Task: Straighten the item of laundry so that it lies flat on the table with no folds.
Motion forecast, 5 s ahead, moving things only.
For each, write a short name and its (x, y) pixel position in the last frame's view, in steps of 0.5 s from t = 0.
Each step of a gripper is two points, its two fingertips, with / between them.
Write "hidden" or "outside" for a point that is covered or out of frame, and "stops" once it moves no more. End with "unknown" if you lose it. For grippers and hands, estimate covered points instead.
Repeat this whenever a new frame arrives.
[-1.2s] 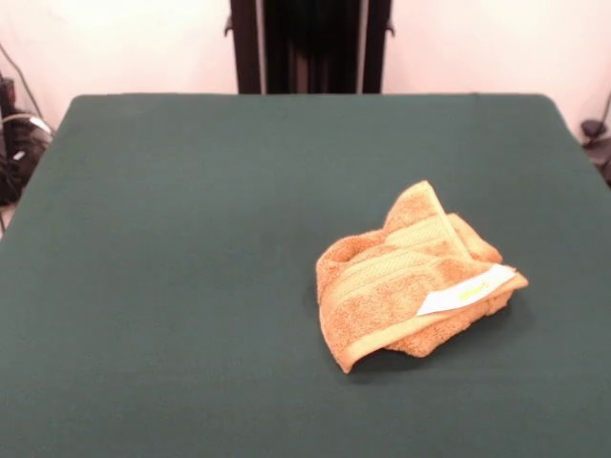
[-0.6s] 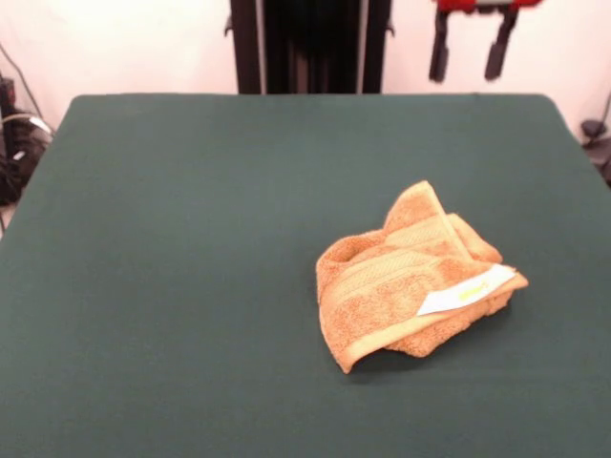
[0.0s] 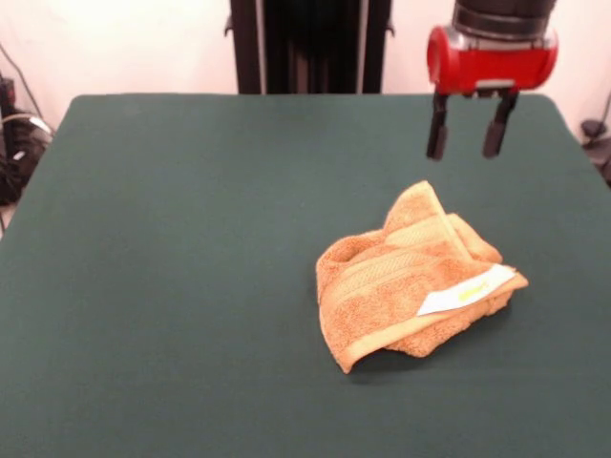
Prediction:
orange towel: (412, 281) (412, 281) (412, 281) (412, 281) (412, 281) (412, 281) (412, 280) (411, 278) (414, 277) (414, 275) (423, 248)
red robot gripper: (433, 158)/(490, 156) (428, 202)/(484, 199) (418, 218)/(471, 216) (405, 219)/(457, 218) (401, 216)/(452, 215) (402, 223)/(452, 222) (401, 233)/(450, 230) (404, 240)/(451, 235) (424, 239)/(454, 235) (432, 233)/(451, 230) (443, 180)/(461, 179)

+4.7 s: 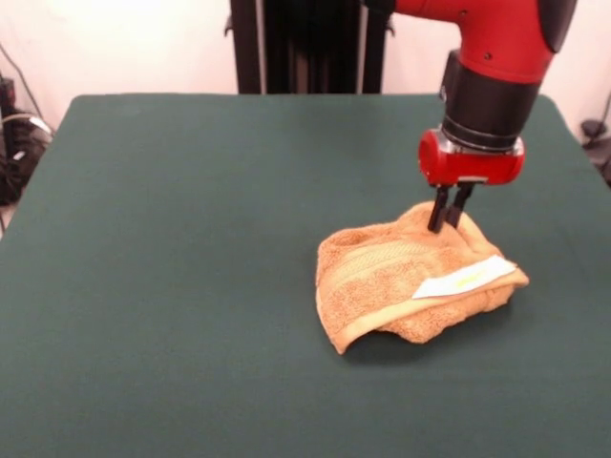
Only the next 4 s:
orange towel: (414, 274) (429, 230) (492, 116) (516, 29) (501, 24) (427, 123) (399, 177) (395, 184) (402, 177)
red robot gripper: (433, 231)/(451, 227) (449, 146)/(468, 147) (492, 8)/(512, 6) outside outside (411, 34)/(432, 37) (411, 86)/(430, 90) (406, 97)/(424, 101) (419, 90)/(438, 93)

